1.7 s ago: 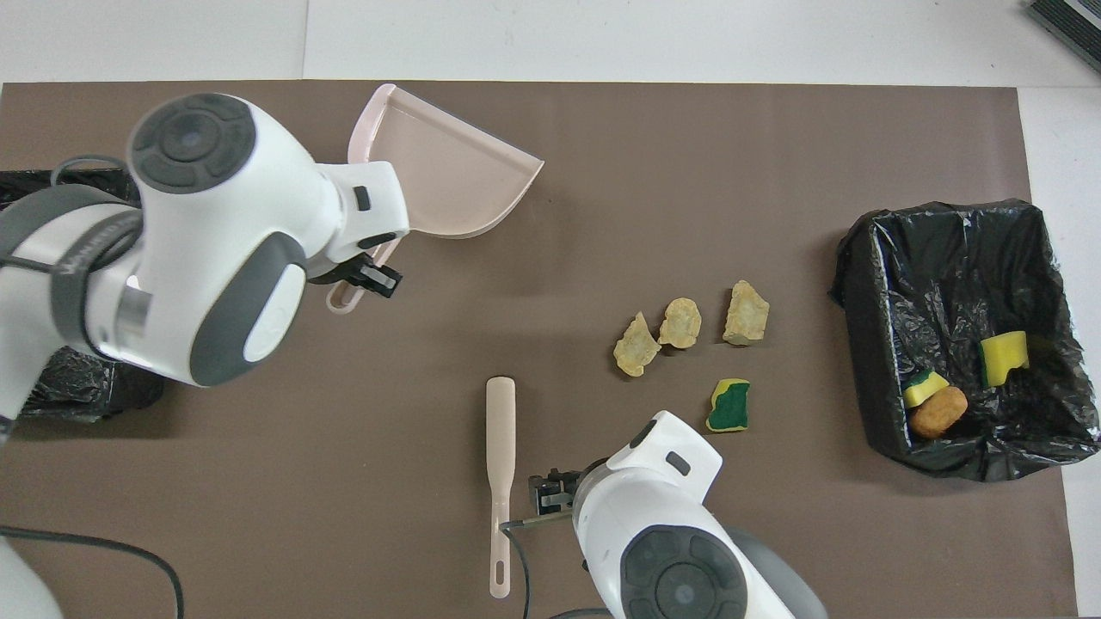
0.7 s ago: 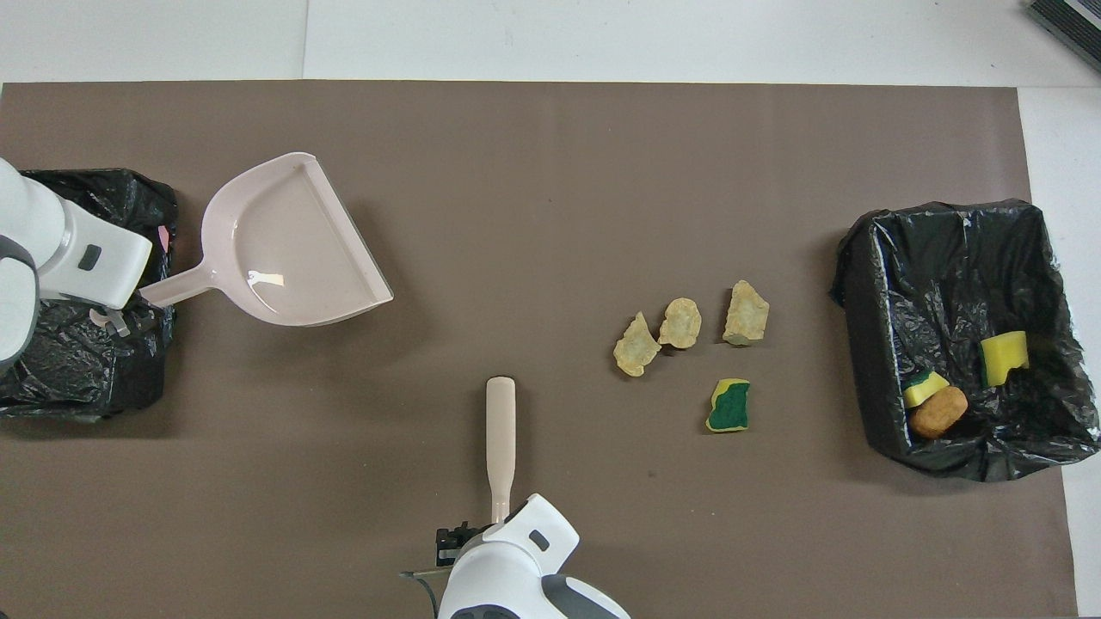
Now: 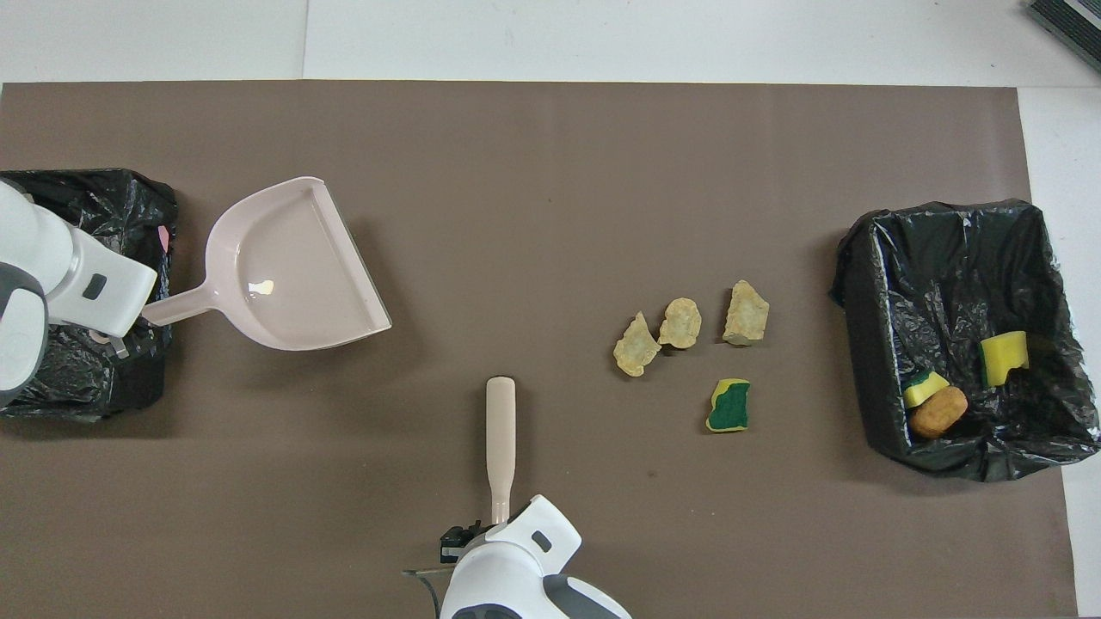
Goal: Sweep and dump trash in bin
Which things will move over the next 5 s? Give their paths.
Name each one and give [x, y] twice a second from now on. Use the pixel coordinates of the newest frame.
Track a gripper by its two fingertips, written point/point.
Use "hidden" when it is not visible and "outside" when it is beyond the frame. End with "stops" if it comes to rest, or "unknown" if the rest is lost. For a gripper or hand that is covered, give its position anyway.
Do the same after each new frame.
pale pink dustpan: [284, 267] [284, 267] [286, 274] [333, 300] [386, 320] [406, 328] [408, 328] [426, 328] [453, 329] [471, 334] [474, 334]
beige hand brush: [501, 483] [508, 486] [547, 463] [672, 406] [782, 394] [816, 419] [778, 438] [726, 414] [679, 376] [754, 343] [778, 348]
yellow and green sponge piece: [729, 406] [729, 406] [729, 406] [729, 406] [729, 406] [729, 406] [722, 407] [685, 384] [640, 354] [643, 368] [643, 368]
pointed tan food scrap: [636, 346] [636, 346] [636, 346] [636, 346] [636, 346] [636, 346] [636, 346] [625, 341] stops
rounded tan food scrap: [680, 323] [680, 323] [680, 323] [680, 323] [680, 323] [680, 323] [680, 323] [667, 315] [652, 305] stops
large tan food scrap: [745, 313] [745, 313] [745, 313] [745, 313] [745, 313] [745, 313] [739, 312] [731, 302] [724, 289] [724, 291] [708, 295]
robot's left gripper: [151, 332]/[142, 309] [150, 332]/[141, 309] [147, 331]/[139, 308] [191, 330]/[190, 306] [278, 349]/[275, 326] [295, 360]/[292, 337] [295, 363]/[291, 341] [296, 364]/[293, 342] [347, 369]/[342, 348] [362, 375]/[358, 353] [370, 380]/[364, 358]
robot's right gripper: [529, 529]/[482, 528] [517, 529]/[499, 528] [545, 513]/[526, 511] [675, 452]/[654, 448] [787, 442]/[767, 440] [836, 463]/[818, 462] [796, 479]/[778, 478] [751, 475]/[734, 473] [676, 421]/[659, 416] [773, 382]/[754, 379] [809, 398]/[791, 399]

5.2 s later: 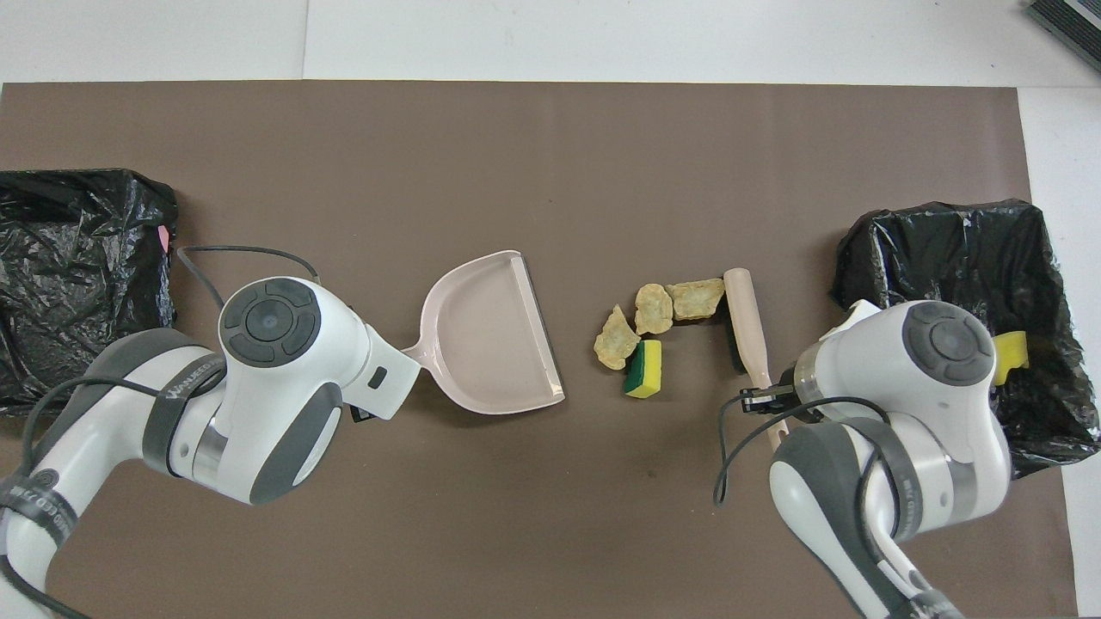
pale pink dustpan: [477, 334] [477, 335] [477, 335] [476, 335] [470, 332] [436, 307] [335, 269] [163, 260] [38, 287] [0, 319] [0, 340]
beige hand brush: [759, 363] [665, 380] [546, 394] [535, 378] [600, 373] [592, 405] [530, 477] [493, 517] stops
yellow and green sponge piece: [643, 368] [613, 388] [521, 394] hidden [519, 387] [492, 357] [399, 315] [232, 308] [85, 338] [20, 362] [19, 365]
pointed tan food scrap: [618, 339] [563, 369] [488, 396] [460, 381] [459, 375] [431, 353] [333, 321] [157, 320] [33, 339] hidden hidden
rounded tan food scrap: [652, 309] [590, 340] [494, 371] [477, 365] [480, 361] [450, 336] [351, 299] [180, 294] [62, 311] hidden hidden
large tan food scrap: [695, 299] [622, 316] [510, 331] [483, 322] [492, 319] [457, 292] [354, 250] [182, 239] [65, 254] hidden hidden
robot's left gripper: [372, 381]/[366, 359] [372, 382]/[366, 360] [372, 382]/[366, 361] [371, 383]/[366, 361] [369, 382]/[363, 361] [347, 372]/[339, 352] [235, 344]/[224, 324] [31, 353]/[18, 332] outside outside outside
robot's right gripper: [774, 406]/[756, 407] [674, 424]/[657, 424] [554, 438]/[536, 437] [526, 429]/[507, 426] [616, 410]/[597, 408] [616, 438]/[596, 436] [537, 531]/[517, 531] [495, 570]/[477, 570] [521, 548]/[463, 548] [597, 480]/[518, 489] [726, 384]/[643, 409]

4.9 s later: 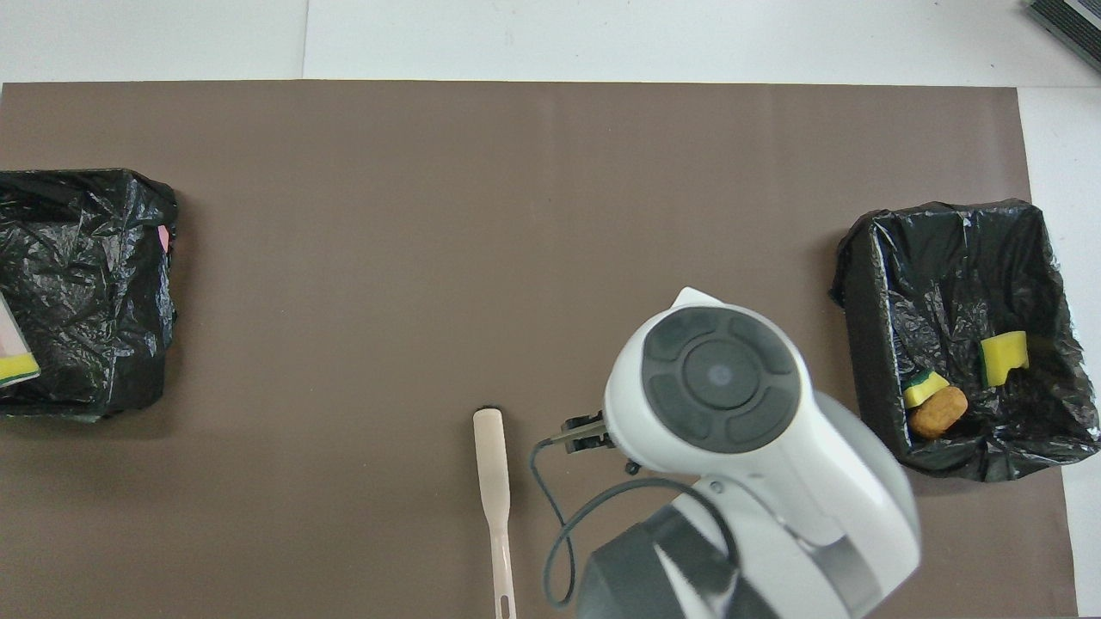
pale pink dustpan: [0, 340] hidden hidden [0, 261] [53, 218] [193, 198] [364, 220] [479, 236] [510, 250] [512, 261] [510, 262]
yellow and green sponge piece: [3, 370] [57, 356] [64, 370] [67, 378] [67, 378] [67, 378] hidden [67, 378] stops
rounded tan food scrap: hidden [16, 322] [7, 323] [1, 329] [0, 337] hidden hidden [0, 339] stops
large tan food scrap: hidden [45, 288] [30, 281] [22, 277] [22, 277] hidden [22, 277] stops
robot's left gripper: outside outside outside outside outside [126, 324]/[98, 311] [339, 332]/[313, 325] [495, 341]/[472, 338] [509, 346]/[487, 345] [516, 358]/[494, 357] [514, 357]/[492, 356]
robot's right gripper: [683, 412]/[600, 433] [845, 325]/[764, 354] [985, 297]/[899, 312] [1054, 296]/[963, 301] [1054, 300]/[960, 300] [1055, 301]/[961, 301] [1055, 300]/[961, 300] [1073, 301]/[979, 299] [1079, 302]/[984, 299] [1049, 300]/[953, 296] [1055, 301]/[957, 297]

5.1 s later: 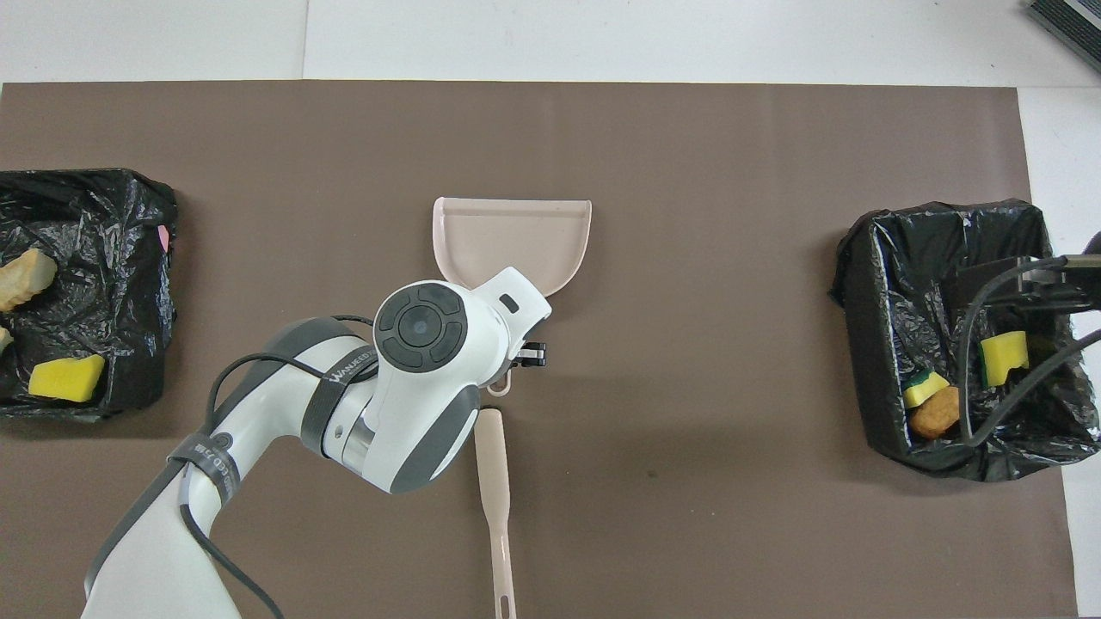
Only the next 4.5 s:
robot's left gripper: [513, 356]/[491, 356] [513, 354]/[491, 354] [512, 352]/[491, 353] [526, 338]/[462, 342] [456, 278]/[387, 286] [295, 283]/[220, 282] [180, 316]/[93, 311] [123, 312]/[22, 306] [109, 310]/[8, 304] [108, 308]/[7, 303]

